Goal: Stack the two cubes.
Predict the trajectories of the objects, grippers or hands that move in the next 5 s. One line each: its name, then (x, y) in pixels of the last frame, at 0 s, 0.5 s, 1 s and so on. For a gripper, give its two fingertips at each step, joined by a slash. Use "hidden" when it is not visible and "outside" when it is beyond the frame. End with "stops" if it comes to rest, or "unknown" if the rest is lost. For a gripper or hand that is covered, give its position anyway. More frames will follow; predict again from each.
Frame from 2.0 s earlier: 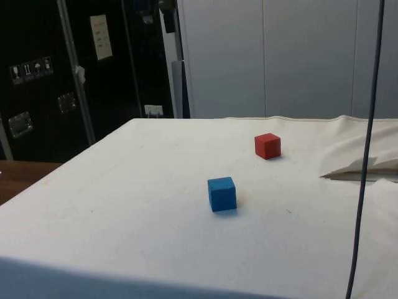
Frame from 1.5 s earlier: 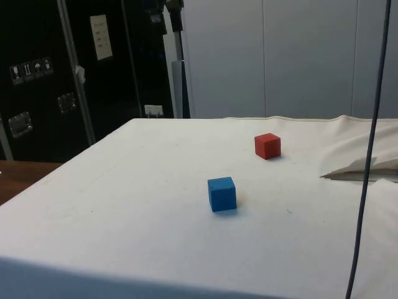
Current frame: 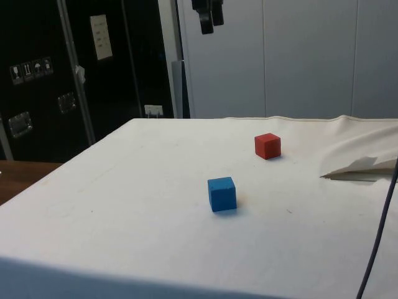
black robot gripper: (218, 24)/(208, 32) (232, 25)/(222, 35) (245, 26)/(236, 37) (253, 31)/(247, 41) (254, 39)/(252, 50) (254, 47)/(256, 59) (257, 54)/(262, 66) (259, 66)/(266, 78) (254, 83)/(262, 94) (253, 96)/(264, 107) (255, 109)/(269, 119)

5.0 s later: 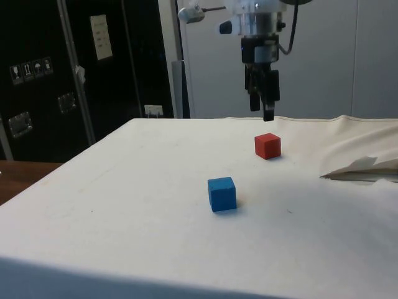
black robot gripper: (255, 109)/(269, 119) (261, 112)/(275, 121) (262, 111)/(277, 120) (263, 113)/(278, 121) (262, 115)/(277, 123) (262, 117)/(277, 126) (262, 119)/(277, 129) (262, 123)/(277, 135) (261, 127)/(277, 141) (261, 130)/(276, 143) (262, 134)/(277, 147)

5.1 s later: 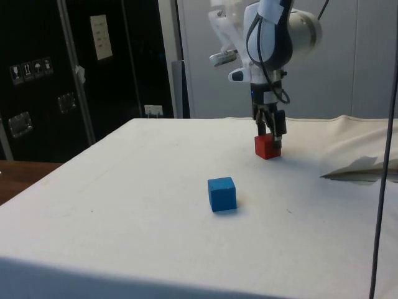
red cube: (268, 146) (268, 146) (268, 146) (268, 146) (268, 146) (263, 139) (255, 127) (246, 120) (233, 116) (222, 114) (219, 116)
black robot gripper: (262, 135)/(277, 148) (261, 135)/(277, 146) (261, 135)/(277, 147) (263, 136)/(277, 147) (265, 138)/(275, 149) (261, 131)/(270, 141) (253, 120)/(261, 130) (244, 113)/(252, 122) (233, 109)/(241, 119) (221, 106)/(230, 116) (217, 108)/(227, 119)

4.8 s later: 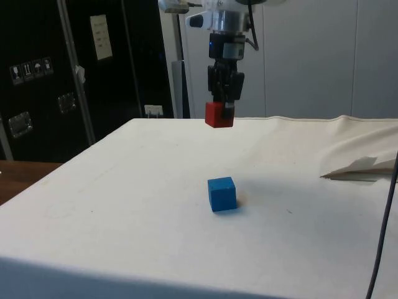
red cube: (220, 115) (217, 118) (220, 125) (215, 130) (213, 138) (211, 157) (214, 171) (215, 176) stops
black robot gripper: (218, 107)/(228, 117) (215, 110)/(225, 121) (218, 115)/(228, 126) (213, 119)/(224, 131) (210, 127)/(221, 140) (208, 147)/(220, 160) (211, 160)/(223, 175) (213, 165)/(224, 179) (211, 162)/(228, 178) (203, 148)/(221, 164) (195, 134)/(211, 149)

